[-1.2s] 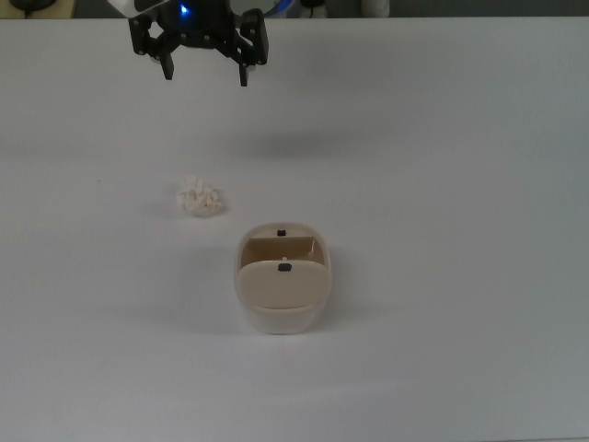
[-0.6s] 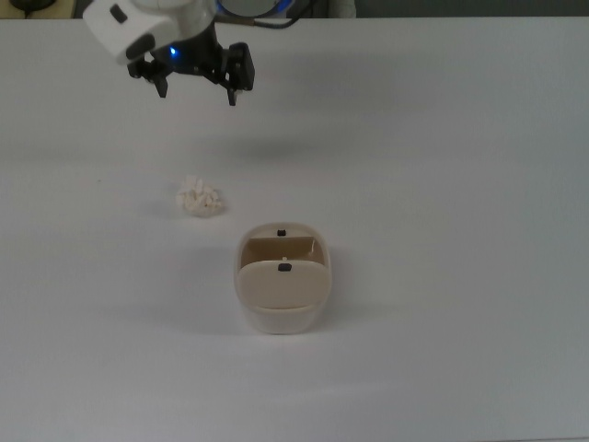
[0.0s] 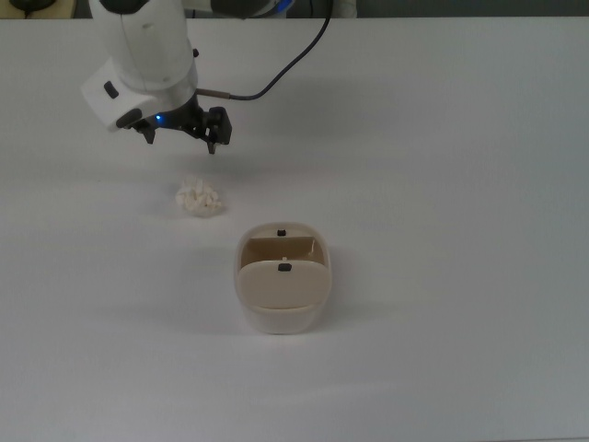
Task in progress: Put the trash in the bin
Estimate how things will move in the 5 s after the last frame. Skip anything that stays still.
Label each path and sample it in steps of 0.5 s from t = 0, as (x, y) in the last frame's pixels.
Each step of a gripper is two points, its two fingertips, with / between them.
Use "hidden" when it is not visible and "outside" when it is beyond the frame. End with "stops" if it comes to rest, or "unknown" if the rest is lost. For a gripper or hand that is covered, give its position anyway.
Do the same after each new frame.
crumpled white paper ball: (200, 197) (200, 197) (200, 197) (190, 194) (184, 176) (209, 194) (226, 215) hidden hidden hidden hidden
gripper: (154, 139)/(210, 149) (159, 178)/(212, 186) (178, 191)/(220, 196) (187, 194)/(202, 196) (182, 166)/(191, 166) (211, 181)/(219, 180) (245, 229)/(254, 228) (253, 241)/(288, 234) (233, 215)/(296, 202) (163, 109)/(231, 107) (143, 78)/(214, 82)

